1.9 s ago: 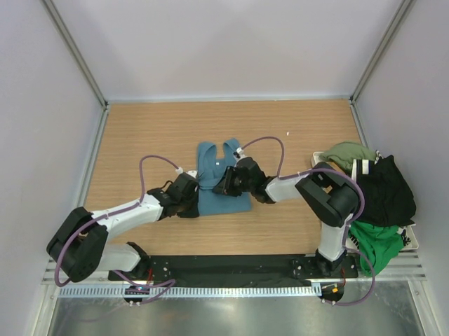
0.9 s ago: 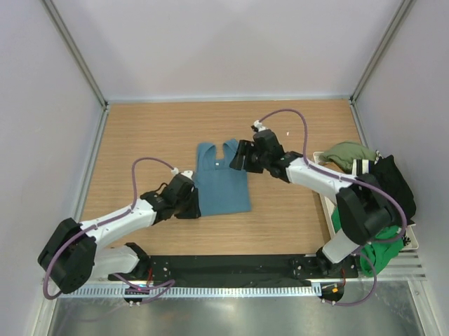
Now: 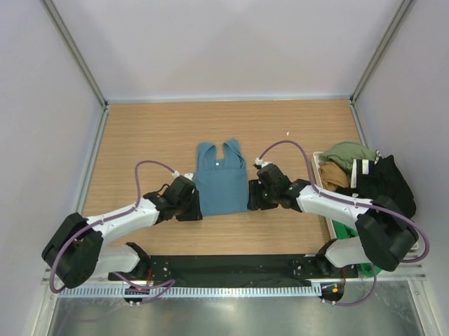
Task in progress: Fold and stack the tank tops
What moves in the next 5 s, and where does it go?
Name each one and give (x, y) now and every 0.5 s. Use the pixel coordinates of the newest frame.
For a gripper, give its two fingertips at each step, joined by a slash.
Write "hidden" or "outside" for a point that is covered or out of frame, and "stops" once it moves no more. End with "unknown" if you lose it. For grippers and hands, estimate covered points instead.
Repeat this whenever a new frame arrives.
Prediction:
blue tank top: (222, 181) (222, 181) (222, 181) (221, 183) (222, 190) (223, 187) (224, 182) (224, 178) (224, 167) (225, 153) (225, 153)
robot's left gripper: (194, 217)/(202, 217) (194, 211)/(202, 210) (201, 210)/(202, 210) (198, 207)/(198, 207) (197, 222)/(198, 222) (202, 214)/(202, 214) (201, 195)/(201, 195) (200, 181)/(200, 181) (199, 165)/(199, 165) (194, 145)/(202, 136) (189, 153)/(201, 142)
robot's right gripper: (248, 207)/(258, 205) (245, 204)/(250, 204) (247, 203)/(247, 203) (250, 200)/(250, 200) (254, 216)/(254, 216) (251, 204)/(251, 204) (251, 181)/(251, 181) (249, 165)/(249, 165) (246, 143)/(246, 143) (230, 123)/(240, 125) (237, 137)/(250, 140)

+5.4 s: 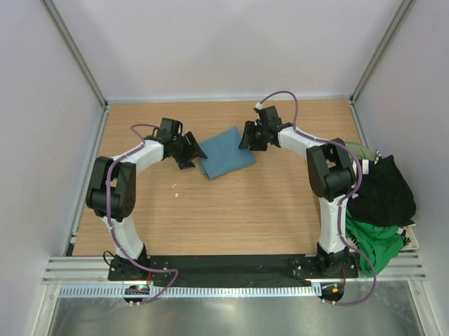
blue tank top: (225, 153) (228, 160) (228, 160) (228, 160) (183, 158) (152, 158) stops
tan tank top: hidden (335, 177) (335, 177) (335, 177) (335, 177) (335, 177) (334, 178) (334, 178) (333, 178) (319, 145) (290, 127)
bright green garment: (368, 237) (368, 237) (368, 237) (368, 237) (368, 237) (368, 237) (367, 236) (367, 236) (366, 235) (359, 228) (354, 223)
black garment with white trim: (380, 192) (380, 192) (380, 192) (380, 192) (380, 192) (380, 192) (380, 192) (380, 192) (380, 192) (381, 186) (382, 181)
robot's left gripper: (196, 165)/(206, 157) (198, 161)/(206, 155) (200, 162)/(209, 155) (207, 156)/(208, 155) (178, 157)/(178, 156) (125, 180)/(133, 158) (166, 167)/(183, 153) (203, 174)/(225, 172) (198, 176)/(219, 175) (200, 174)/(219, 174) (191, 169)/(213, 168)
robot's right gripper: (239, 148)/(249, 149) (246, 162)/(247, 163) (249, 164)/(258, 167) (260, 163)/(270, 166) (264, 160)/(274, 163) (268, 159)/(277, 162) (304, 155)/(317, 165) (337, 164)/(351, 181) (335, 173)/(336, 173) (361, 109)/(361, 109) (335, 44)/(335, 44)

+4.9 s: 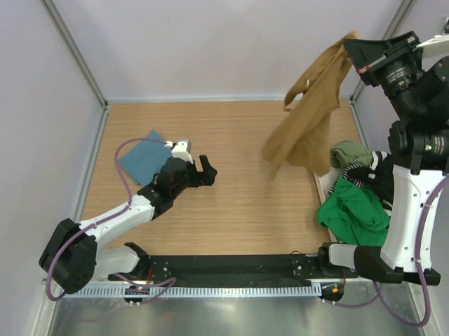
tan tank top: (309, 119) (246, 146) (225, 163) (248, 193) (249, 194) (249, 194) (249, 194) (246, 195) (244, 197) (242, 197) (250, 193)
robot's left gripper: (195, 171)/(216, 170) (171, 170)/(193, 164) (162, 169)/(185, 161) (165, 173)/(187, 165) (175, 176)/(197, 170) (176, 175)/(198, 169) (177, 174)/(199, 168) (177, 174)/(199, 168) (199, 176)/(220, 175) (210, 173)/(228, 177) (224, 182)/(239, 190)
robot's right gripper: (346, 41)/(346, 41) (238, 90)/(239, 90) (252, 107)/(253, 107) (274, 158)/(288, 159) (253, 184)/(266, 181) (246, 185)/(261, 179) (246, 186)/(254, 178) (253, 180)/(253, 180) (269, 140)/(269, 140) (275, 143)/(275, 143) (287, 128)/(287, 128)

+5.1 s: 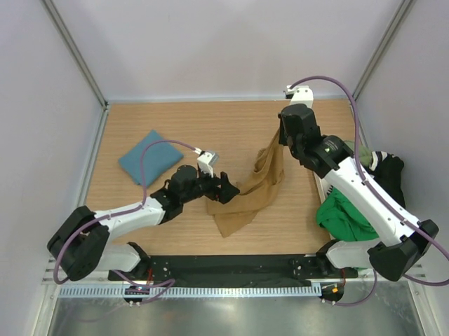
tan tank top: (250, 192) (253, 196) (253, 197) (253, 197) (253, 197) (254, 194) (255, 192) (256, 191) (253, 174) (242, 121) (236, 166)
robot's left gripper: (224, 182)/(240, 190) (224, 181)/(240, 188) (207, 174)/(227, 177) (206, 175)/(226, 178) (206, 175)/(226, 178) (210, 177)/(229, 181) (214, 177)/(231, 180) (211, 179)/(224, 178) (227, 185)/(227, 185) (198, 117)/(198, 117) (121, 148)/(122, 148)
robot's right gripper: (286, 128)/(287, 128) (300, 153)/(317, 155) (270, 173)/(282, 174) (263, 167)/(276, 166) (268, 171)/(268, 171) (287, 146)/(287, 146) (289, 148)/(289, 148) (290, 152)/(290, 152) (289, 154)/(289, 154) (289, 92)/(289, 92) (324, 134)/(324, 134)

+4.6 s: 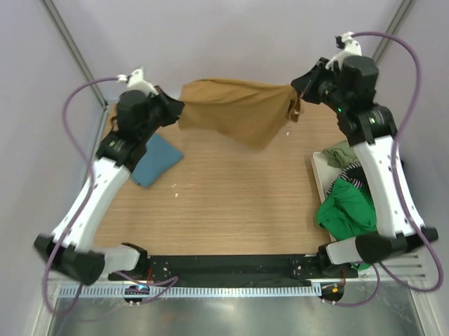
tan tank top: (240, 109) (234, 183) (244, 190) (242, 181) (239, 172) (239, 169) (239, 169) (238, 171) (237, 176) (239, 168) (240, 159)
robot's left gripper: (183, 103)/(183, 103) (127, 149)/(127, 150) (176, 162)/(187, 157) (171, 153)/(189, 145) (182, 212)/(198, 207) (187, 226)/(200, 220) (188, 226)/(200, 220) (195, 220)/(195, 219) (188, 220)/(188, 219) (185, 215)/(186, 214) (187, 168)/(187, 168)
robot's right gripper: (294, 83)/(294, 83) (323, 133)/(323, 133) (268, 122)/(280, 126) (275, 143)/(285, 146) (270, 201)/(284, 203) (270, 197)/(277, 198) (271, 196)/(272, 196) (276, 197)/(277, 197) (277, 202)/(277, 202) (268, 181)/(269, 181) (273, 141)/(274, 141)

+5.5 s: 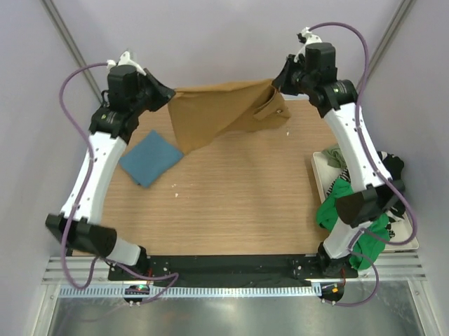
blue tank top: (151, 158) (151, 158) (151, 158) (151, 158) (151, 158) (151, 158) (130, 160) (124, 161) stops
tan tank top: (224, 111) (228, 156) (242, 196) (243, 176) (241, 164) stops
robot's left gripper: (174, 91)/(175, 91) (116, 118)/(117, 118) (176, 148)/(176, 148) (185, 135)/(185, 134) (178, 133)/(191, 123) (170, 143)/(181, 136) (144, 160)/(153, 151) (150, 139)/(163, 128) (176, 137)/(188, 128) (180, 128)/(189, 122) (184, 129)/(190, 124)
robot's right gripper: (274, 83)/(275, 83) (317, 110)/(317, 110) (278, 143)/(278, 143) (272, 132)/(272, 132) (268, 121)/(280, 124) (271, 133)/(278, 135) (268, 132)/(275, 134) (260, 120)/(269, 122) (254, 124)/(261, 126) (256, 125)/(256, 125) (259, 119)/(259, 119)

